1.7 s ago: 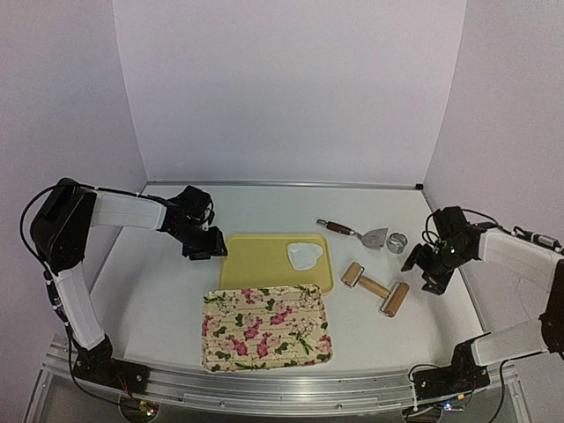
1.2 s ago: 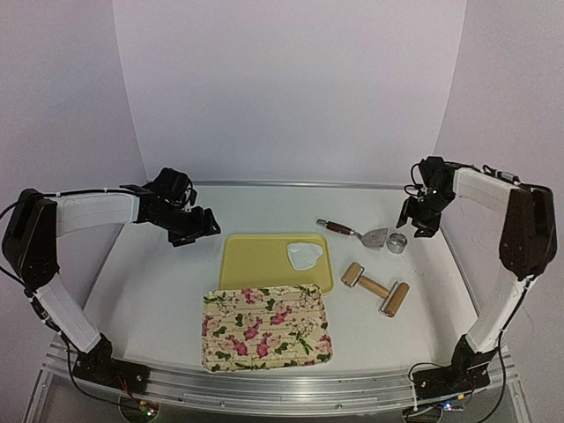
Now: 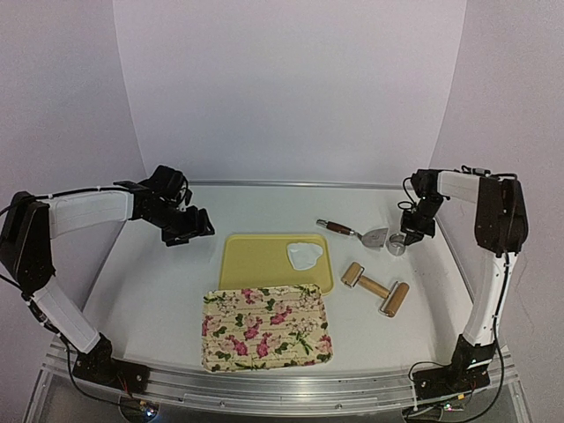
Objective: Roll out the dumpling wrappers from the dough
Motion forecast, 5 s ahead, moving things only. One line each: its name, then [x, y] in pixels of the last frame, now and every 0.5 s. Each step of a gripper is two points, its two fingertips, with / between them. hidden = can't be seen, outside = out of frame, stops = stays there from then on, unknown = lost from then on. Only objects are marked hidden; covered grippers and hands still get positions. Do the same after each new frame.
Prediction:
metal ring cutter: [397, 244] [345, 222] [297, 241] [301, 250] stops
left gripper: [189, 242]/[214, 234] [233, 229]/[257, 220] [256, 229]/[276, 219] [276, 233]/[291, 227] [280, 235]/[294, 230] [283, 247]/[294, 243] [285, 253]/[294, 249] [290, 250]/[297, 247] stops
right gripper: [403, 241]/[406, 245] [352, 219]/[355, 222] [304, 237]/[307, 241] [308, 245]/[310, 249] [308, 249]/[311, 252] stops

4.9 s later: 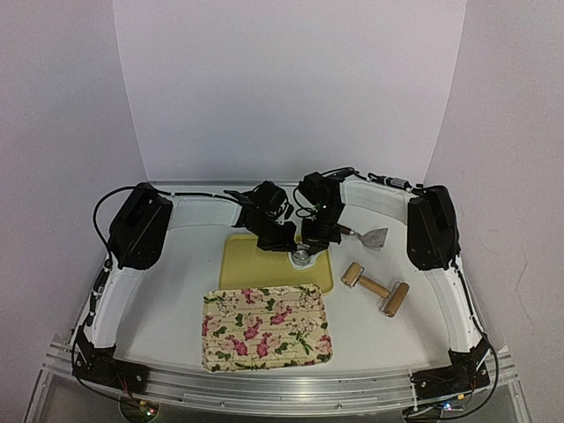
metal ring cutter: [301, 255] [301, 255] [301, 255] [301, 255] [300, 255] [299, 255] [298, 255] [298, 255] [296, 255] [291, 257] [290, 258]
white dough sheet: [304, 256] [304, 256] [304, 256] [305, 255] [304, 255] [302, 255] [301, 255] [301, 255] [297, 256] [291, 253] [293, 248]
round white dough wrapper: [301, 257] [301, 257] [301, 257] [301, 257] [300, 257] [299, 257] [298, 257] [298, 257] [296, 258] [291, 260] [290, 261]
left gripper: [293, 251]/[297, 248] [293, 251]/[297, 248] [293, 251]/[297, 248] [293, 251]/[297, 248] [294, 253]/[298, 250] [281, 245]/[289, 241] [274, 246]/[286, 242] [282, 250]/[291, 245] [280, 252]/[285, 248] [273, 252]/[277, 249] [280, 243]/[283, 239]

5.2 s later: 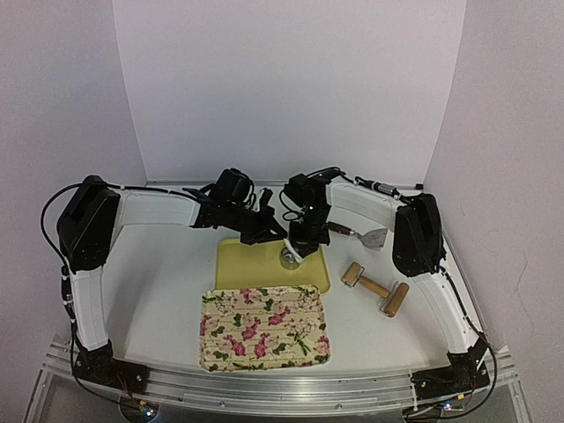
metal ring cutter: [290, 258] [293, 258] [294, 258] [294, 258] [294, 258] [294, 258] [294, 258] [295, 255] [295, 248] [291, 244] [286, 249]
white dough sheet: [295, 247] [297, 242] [286, 238] [267, 234] [251, 242] [242, 250] [238, 256] [238, 256] [239, 256] [241, 256] [243, 250]
round white dough wrapper: [290, 261] [293, 261] [294, 261] [294, 261] [294, 261] [294, 261] [294, 261] [295, 258] [295, 250] [291, 247] [286, 252]
left gripper: [284, 239]/[287, 234] [285, 235]/[289, 230] [274, 230]/[278, 226] [258, 225]/[261, 221] [243, 231]/[247, 227] [225, 251]/[244, 244] [209, 259]/[234, 252] [203, 267]/[220, 263] [208, 270]/[221, 267] [217, 274]/[224, 272] [219, 268]/[224, 265]
right gripper: [297, 255]/[300, 258] [303, 244]/[315, 246] [306, 238]/[321, 241] [308, 235]/[325, 239] [306, 236]/[324, 240] [299, 249]/[313, 251] [301, 255]/[308, 256] [302, 251]/[305, 254] [302, 243]/[305, 247] [298, 240]/[301, 244] [293, 245]/[296, 249]

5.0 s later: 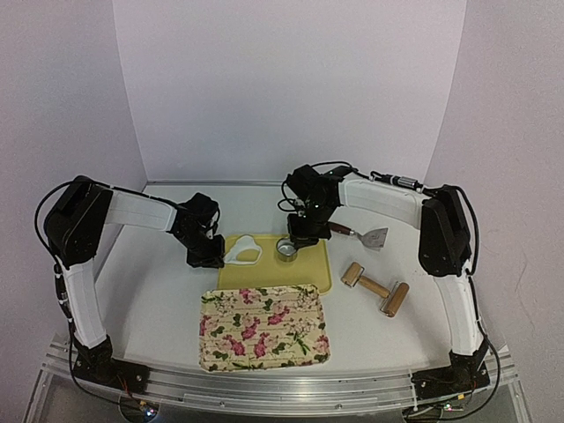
metal ring cutter: [286, 249] [290, 252] [285, 251] [274, 245] [271, 244] [271, 243] [308, 232] [327, 248] [340, 258] stops
white dough sheet: [243, 250] [237, 241] stops
round white dough wrapper: [286, 252] [290, 254] [285, 253] [274, 248] [270, 250] [267, 260] stops
yellow tray: [275, 263] [267, 254] stops
left gripper: [219, 268]/[224, 265] [208, 255]/[219, 252] [210, 245]/[236, 239] [239, 241]/[267, 232] [245, 247]/[274, 240] [244, 249]/[273, 244] [228, 215]/[258, 206] [203, 260]/[231, 252] [196, 286]/[223, 279] [210, 278]/[237, 273] [209, 264]/[238, 254]
right gripper: [293, 245]/[296, 249] [297, 247]/[299, 251] [292, 246]/[294, 250] [281, 241]/[284, 244] [278, 239]/[281, 243] [278, 238]/[280, 242] [315, 227]/[317, 231] [334, 243]/[336, 247] [341, 248]/[351, 250] [332, 232]/[350, 232] [331, 231]/[348, 226]

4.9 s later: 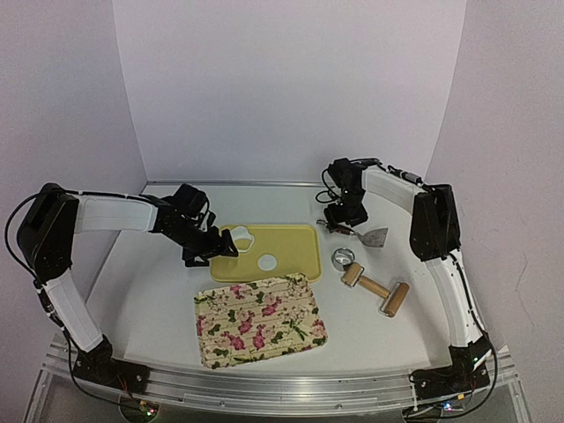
metal ring cutter: [343, 259] [343, 259] [333, 255] [330, 251] [330, 251] [330, 251] [330, 251] [330, 251] [330, 251] hidden hidden
metal spatula with wooden handle: [356, 234] [355, 237] [350, 232] [331, 209] [288, 242] [276, 253] [277, 259] [275, 257] [248, 237] [233, 233] [228, 238]
left gripper: [209, 265]/[238, 256] [208, 258]/[237, 247] [221, 245]/[249, 229] [235, 229]/[256, 205] [237, 234]/[253, 207] [236, 245]/[249, 223] [243, 251]/[252, 236] [244, 250]/[251, 238] [220, 235]/[227, 225] [208, 233]/[215, 223] [203, 236]/[210, 227]
right gripper: [330, 231]/[348, 226] [339, 234]/[346, 228] [338, 228]/[344, 222] [317, 205]/[323, 200] [269, 239]/[274, 233] [255, 250]/[260, 243] [255, 257]/[260, 250] [254, 256]/[259, 244] [291, 244]/[286, 233] [302, 276]/[302, 270] [305, 298]/[308, 295]

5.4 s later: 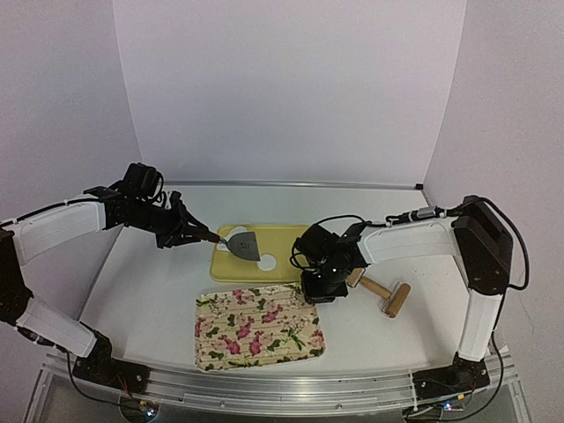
metal spatula with wooden handle: [227, 241] [218, 252] [216, 254] [219, 254] [223, 253] [228, 251] [230, 250] [231, 250] [232, 250] [235, 249] [238, 249]
left gripper: [202, 240]/[209, 231] [197, 248]/[205, 239] [197, 249]/[205, 241] [201, 247]/[209, 239] [205, 245]/[212, 237] [209, 243]/[216, 235] [211, 240]/[218, 232] [212, 238]/[219, 230] [213, 237]/[221, 229] [216, 237]/[223, 230] [218, 238]/[225, 231]
right gripper: [308, 303]/[311, 300] [314, 293]/[330, 293] [313, 275]/[329, 276] [315, 266]/[325, 267] [317, 264]/[324, 265] stops

